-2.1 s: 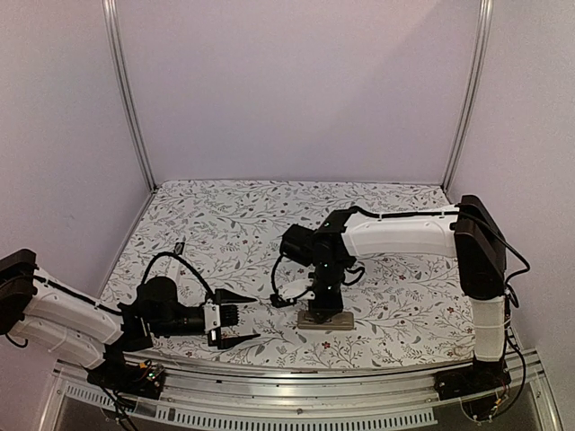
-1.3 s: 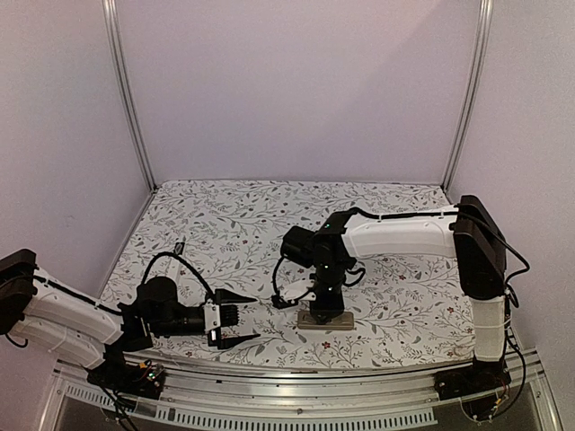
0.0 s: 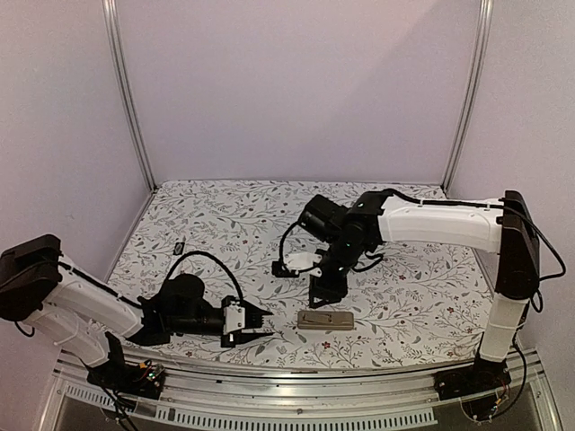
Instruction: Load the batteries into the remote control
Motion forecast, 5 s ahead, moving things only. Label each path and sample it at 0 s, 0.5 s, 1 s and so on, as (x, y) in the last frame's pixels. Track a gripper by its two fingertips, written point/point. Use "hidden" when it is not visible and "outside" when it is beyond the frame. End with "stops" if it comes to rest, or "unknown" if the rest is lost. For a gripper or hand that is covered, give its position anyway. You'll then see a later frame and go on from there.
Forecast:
robot's left gripper: (272, 316)/(272, 335) (292, 312)/(292, 319) (299, 314)/(299, 318) (300, 314)/(300, 315) (301, 318)/(301, 319) (300, 315)/(300, 316) (302, 316)/(302, 317) (304, 317)/(304, 318) (304, 318)/(304, 319) (302, 315)/(301, 318) (287, 315)/(287, 317)
robot's right gripper: (313, 306)/(314, 289) (344, 295)/(358, 291) (345, 308)/(359, 309) (348, 315)/(361, 316) (345, 316)/(358, 317) (345, 316)/(358, 317) (345, 316)/(358, 317) (345, 316)/(358, 317) (345, 313)/(358, 314) (346, 306)/(359, 305) (314, 303)/(315, 303)

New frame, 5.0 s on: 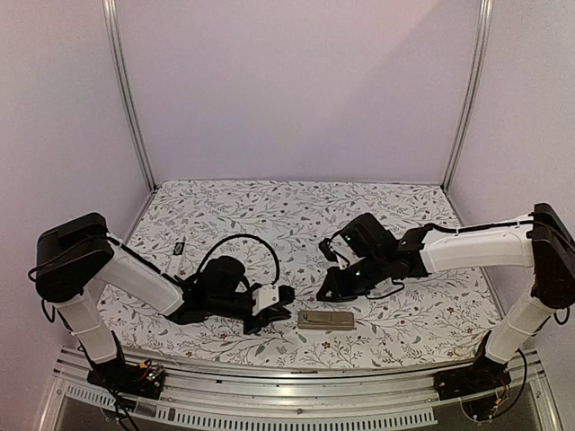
robot's left gripper: (289, 314)/(289, 316) (288, 313)/(288, 315) (297, 324)/(297, 327) (304, 326)/(303, 329) (304, 327)/(303, 330) (302, 328)/(302, 330) (295, 315)/(295, 318) (298, 311)/(298, 316) (302, 310)/(302, 317) stops
robot's right gripper: (318, 299)/(320, 299) (306, 310)/(306, 310) (305, 299)/(305, 299) (307, 304)/(307, 304) (307, 306)/(307, 306) (307, 306)/(307, 306) (309, 298)/(310, 298) (313, 303)/(313, 303) (313, 306)/(313, 306) (327, 298)/(339, 297) (339, 303)/(349, 274)

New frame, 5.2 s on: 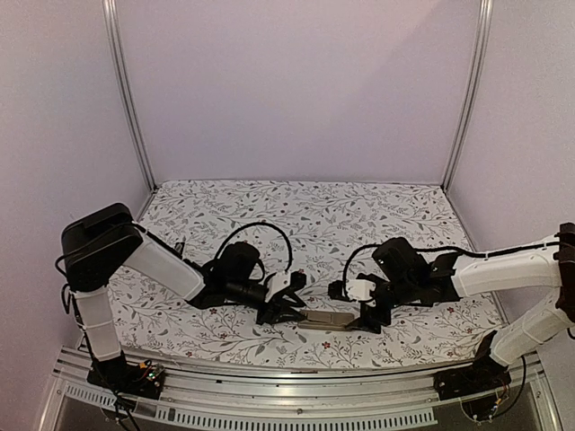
robot's left gripper: (304, 306)/(303, 317) (304, 309)/(304, 316) (305, 310)/(305, 317) (305, 312)/(305, 317) (307, 313)/(306, 318) (307, 313)/(307, 319) (308, 315)/(307, 321) (309, 312)/(307, 322) (303, 306)/(301, 317) (290, 310)/(290, 321) (292, 324)/(290, 336)
robot's right gripper: (346, 328)/(348, 297) (348, 340)/(345, 310) (345, 338)/(344, 309) (345, 337)/(344, 309) (344, 337)/(344, 309) (343, 336)/(343, 309) (343, 336)/(343, 309) (343, 336)/(343, 308) (344, 327)/(345, 298) (324, 267)/(336, 252) (308, 285)/(318, 282)

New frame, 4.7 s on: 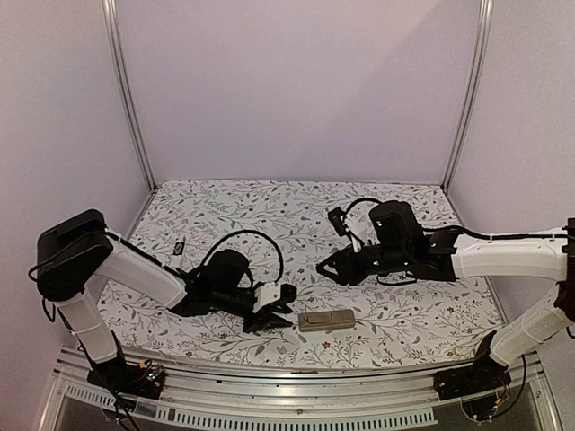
robot's left gripper: (291, 313)/(291, 325) (298, 326)/(296, 338) (304, 332)/(301, 342) (305, 332)/(302, 341) (303, 329)/(301, 337) (301, 326)/(299, 334) (298, 317)/(296, 325) (299, 313)/(298, 321) stops
robot's right gripper: (317, 269)/(327, 264) (298, 291)/(308, 288) (299, 301)/(307, 299) (305, 302)/(311, 300) (316, 296)/(322, 295) (336, 307)/(339, 306) (339, 320)/(339, 320) (337, 305)/(339, 305) (321, 292)/(324, 291) (318, 298)/(320, 296) (319, 302)/(321, 301)

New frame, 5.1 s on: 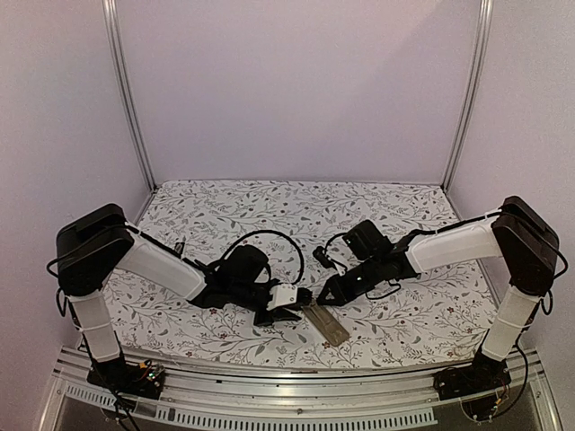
grey remote control: (325, 322) (325, 322) (325, 322) (325, 322) (325, 322) (324, 323) (316, 325) (308, 327) (301, 329) stops
robot's left gripper: (300, 310)/(299, 318) (300, 309)/(299, 318) (300, 310)/(299, 318) (298, 311)/(297, 319) (294, 288)/(295, 298) (287, 279)/(291, 289) (281, 274)/(285, 285) (271, 285)/(274, 295) (263, 305)/(265, 318) (269, 313)/(270, 327) (274, 317)/(274, 328)
robot's right gripper: (319, 302)/(321, 301) (317, 305)/(319, 304) (317, 306)/(319, 305) (318, 304)/(324, 300) (321, 313)/(338, 304) (321, 333)/(342, 319) (321, 335)/(334, 323) (319, 340)/(324, 324) (307, 341)/(307, 322) (305, 346)/(303, 316) (315, 272)/(335, 246)

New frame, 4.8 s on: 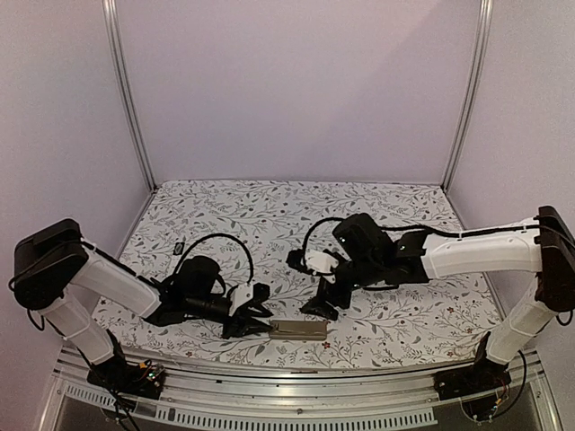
robot's left gripper: (271, 317)/(272, 329) (276, 320)/(276, 330) (277, 322)/(277, 330) (276, 322)/(276, 329) (279, 322)/(279, 328) (279, 325)/(279, 330) (280, 327)/(280, 332) (282, 325)/(282, 335) (256, 284)/(260, 296) (225, 260)/(235, 273) (211, 244)/(231, 263)
robot's right gripper: (303, 309)/(313, 274) (320, 267)/(340, 256) (329, 302)/(346, 302) (323, 326)/(335, 327) (320, 329)/(329, 329) (319, 328)/(326, 329) (320, 326)/(326, 327) (320, 324)/(328, 325) (303, 301)/(304, 300) (284, 330)/(284, 330) (270, 320)/(289, 293)

